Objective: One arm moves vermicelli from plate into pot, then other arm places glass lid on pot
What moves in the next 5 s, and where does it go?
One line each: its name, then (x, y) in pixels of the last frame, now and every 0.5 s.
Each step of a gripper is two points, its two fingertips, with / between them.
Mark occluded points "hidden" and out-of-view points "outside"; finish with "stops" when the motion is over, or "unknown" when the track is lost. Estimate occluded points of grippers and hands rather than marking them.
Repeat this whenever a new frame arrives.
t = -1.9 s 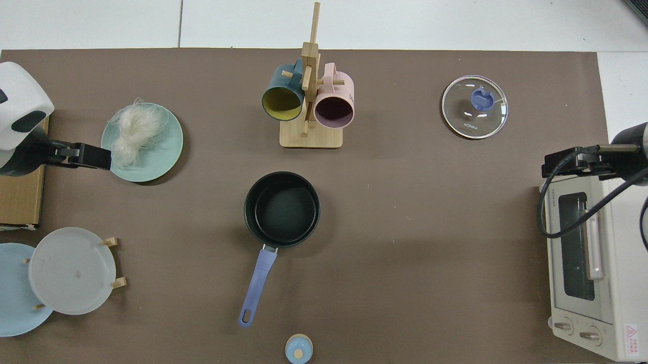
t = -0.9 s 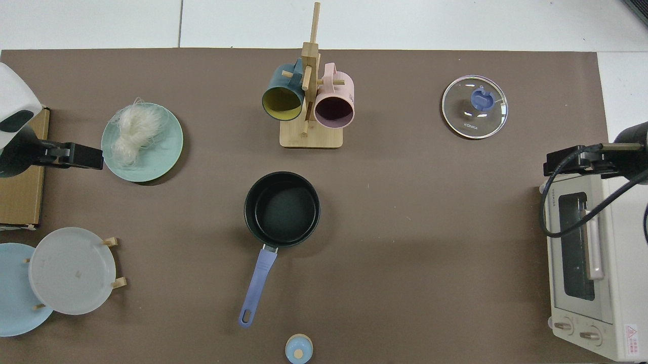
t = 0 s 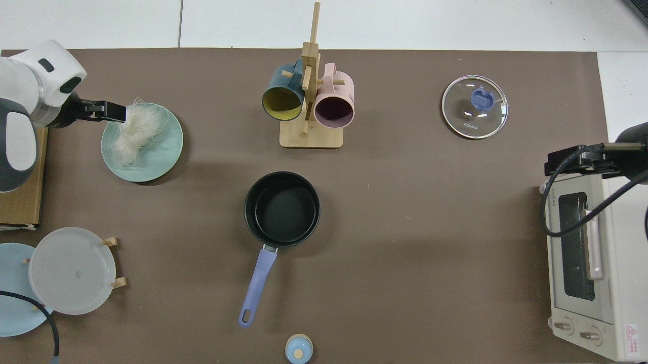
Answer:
white vermicelli bundle: (136, 132) (136, 132) (136, 133) (135, 134) (125, 131) (95, 152) (133, 177) (212, 199) (268, 205) (277, 206) (279, 207)
robot's left gripper: (121, 118)/(75, 117) (147, 129)/(108, 128) (161, 136)/(125, 134) (154, 135)/(137, 134) (143, 131)/(130, 131) (119, 149)/(104, 149) (119, 182)/(104, 181) (231, 194)/(216, 196) (275, 190)/(263, 193) (283, 197)/(272, 200) (286, 202)/(270, 206)
robot's right gripper: (605, 173)/(551, 170) (605, 172)/(551, 169) (606, 167)/(552, 164) (607, 165)/(553, 162) (610, 163)/(556, 161) (610, 143)/(556, 142) (563, 93)/(516, 93) (514, 79)/(476, 79) (501, 92)/(465, 93) (499, 95)/(464, 96) (497, 96)/(462, 97)

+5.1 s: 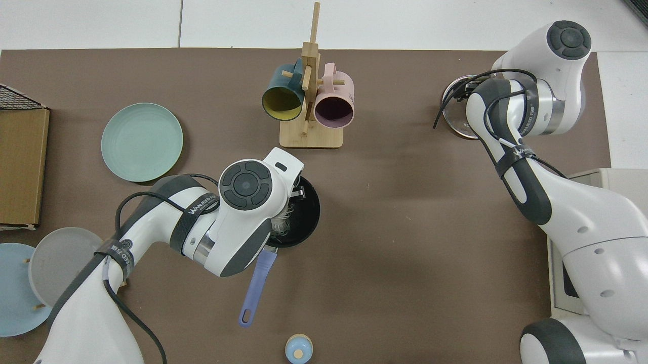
glass lid with blue knob: (474, 106) (473, 104) (474, 96) (446, 111) (345, 175) (292, 200) hidden (284, 208) stops
robot's left gripper: (290, 200)/(265, 206) (268, 175)/(228, 184) (171, 152)/(126, 150) (113, 150)/(67, 146) (98, 151)/(44, 147) (100, 159)/(44, 160) stops
robot's right gripper: (496, 97)/(461, 98) (491, 98)/(468, 98) (487, 89)/(470, 89) (449, 102)/(430, 100) (365, 166)/(345, 163) (326, 191)/(308, 186) (293, 205)/(275, 201) (290, 202)/(273, 198) (288, 204)/(271, 200) (289, 204)/(272, 200) (294, 206)/(277, 202)

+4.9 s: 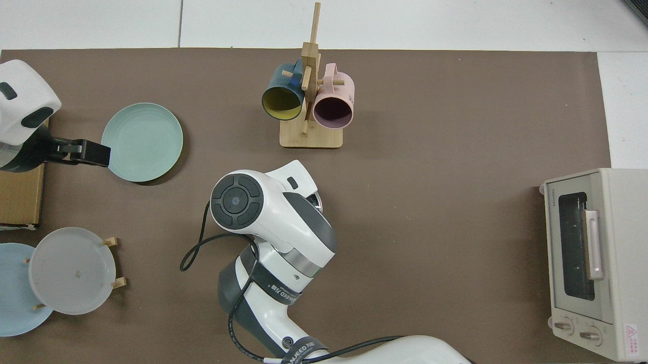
robot's right gripper: (294, 206)/(277, 203) (294, 206)/(277, 202) (306, 204)/(269, 196) (350, 184)/(305, 174) (460, 167)/(406, 159) (561, 172)/(504, 162) (569, 185)/(513, 177) (578, 179)/(523, 171) (577, 177)/(522, 170) (580, 174)/(526, 165) (589, 173)/(535, 164)

